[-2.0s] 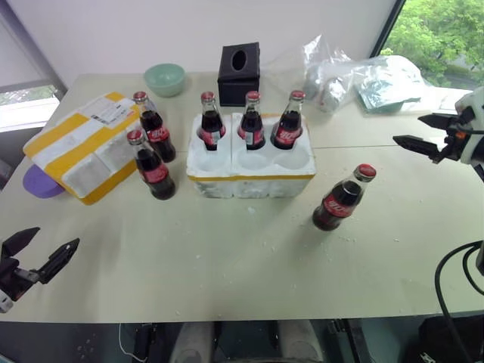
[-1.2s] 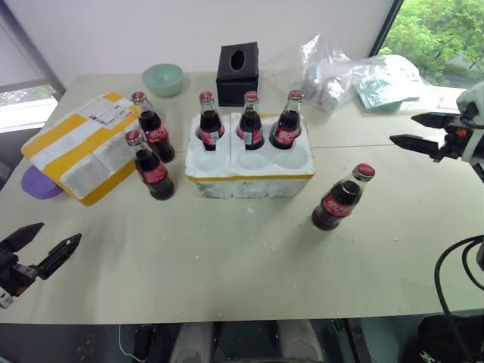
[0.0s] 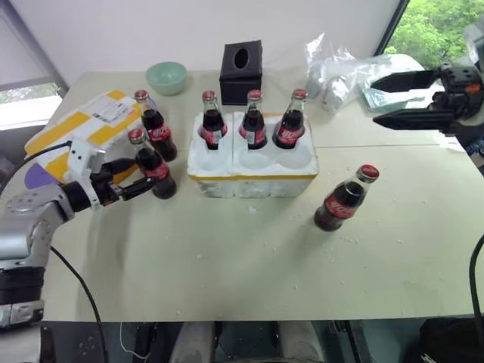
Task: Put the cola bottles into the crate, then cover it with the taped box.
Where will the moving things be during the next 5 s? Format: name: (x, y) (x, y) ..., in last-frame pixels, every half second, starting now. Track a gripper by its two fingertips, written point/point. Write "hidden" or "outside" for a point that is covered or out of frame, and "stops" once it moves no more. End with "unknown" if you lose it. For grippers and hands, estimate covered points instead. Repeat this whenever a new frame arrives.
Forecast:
glass cola bottle: (154, 166) (154, 166) (151, 163) (197, 129) (256, 117) (263, 129) (262, 145) stops
glass cola bottle: (157, 129) (157, 129) (158, 127) (162, 125) (164, 124) (166, 123) (165, 123) (170, 123) stops
glass cola bottle: (343, 200) (343, 200) (346, 201) (350, 202) (351, 201) stops
white foam box with yellow tape: (89, 145) (89, 145) (90, 144) (95, 141) (96, 140) (99, 139) (99, 139) (104, 137) stops
left gripper: (138, 160)/(160, 179) (154, 157)/(175, 176) (151, 158)/(171, 172) (202, 129)/(218, 147) (263, 116)/(273, 137) (267, 130)/(277, 150) (247, 118)/(259, 145) (166, 118)/(187, 136) (151, 116)/(173, 128) (159, 120)/(180, 130) (166, 122)/(185, 132)
right gripper: (370, 85)/(372, 119) (367, 85)/(372, 120) (366, 92)/(370, 125) (366, 102)/(367, 135) (368, 113)/(365, 145) (361, 113)/(356, 143) (359, 111)/(353, 142) (358, 115)/(354, 146) stops

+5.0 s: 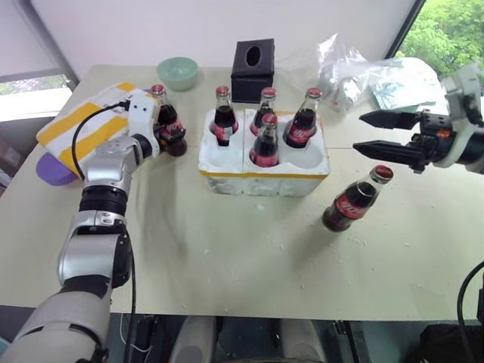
glass cola bottle: (169, 123) (185, 92) (217, 113) (218, 128) (218, 144) (221, 147) stops
glass cola bottle: (354, 200) (354, 200) (354, 200) (354, 200) (354, 200) (354, 200) (354, 200) (354, 200) (354, 200) (357, 190) (355, 103)
left gripper: (166, 122)/(185, 132) (189, 96)/(209, 114) (222, 115)/(235, 132) (220, 124)/(231, 145) (217, 134)/(226, 158) (213, 141)/(219, 170) (215, 151)/(213, 186) (222, 155)/(219, 191) (224, 156)/(222, 190) (223, 151)/(223, 187) (221, 150)/(224, 187)
right gripper: (359, 117)/(352, 145) (362, 116)/(355, 144) (362, 118)/(355, 146) (363, 119)/(355, 147) (363, 121)/(355, 149) (387, 152)/(374, 178) (421, 200)/(402, 222) (375, 199)/(351, 216) (352, 194)/(327, 207) (353, 185)/(330, 195) (348, 105)/(322, 116)

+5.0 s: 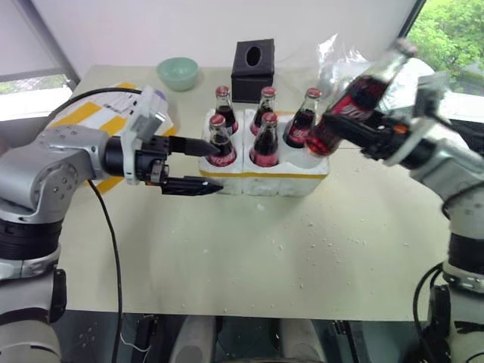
glass cola bottle: (355, 103) (315, 132) (306, 148) (302, 149) (305, 149) (304, 149) (305, 149) (307, 150) (305, 149) stops
white foam box with yellow tape: (104, 136) (102, 136) (102, 136) (98, 139) (102, 136) (101, 136) (102, 100) (106, 23) (190, 39) (262, 55) (274, 34)
left gripper: (221, 150)/(224, 187) (213, 150)/(220, 187) (213, 148)/(220, 185) (119, 158)/(144, 187) (45, 182)/(68, 202) (50, 160)/(76, 191) (45, 123)/(67, 150) (29, 47)/(49, 76) (106, 41)/(118, 70) (172, 35)/(176, 64) (169, 11)/(174, 45)
right gripper: (348, 105)/(322, 116) (310, 137)/(289, 147) (304, 139)/(282, 160) (369, 107)/(360, 139) (348, 102)/(345, 141) (349, 93)/(345, 134) (355, 96)/(349, 134) (363, 101)/(355, 138) (378, 104)/(366, 138) (390, 107)/(375, 138) (390, 107)/(376, 139)

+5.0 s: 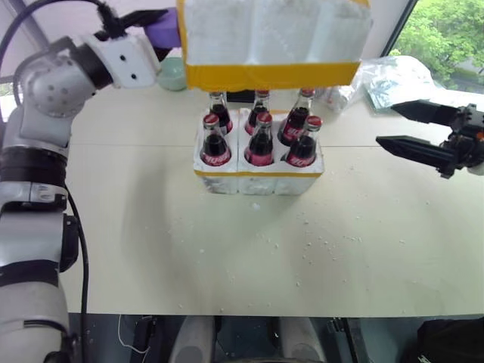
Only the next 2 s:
white foam box with yellow tape: (274, 34) (268, 73) (266, 102) (260, 120) (260, 120)
left gripper: (169, 11)/(174, 45) (173, 43)/(173, 76) (177, 78)/(176, 110) (155, 112)/(163, 150) (121, 153)/(132, 175)
right gripper: (390, 107)/(376, 139) (392, 107)/(377, 139) (396, 105)/(381, 136) (393, 113)/(378, 142) (387, 142)/(374, 168)

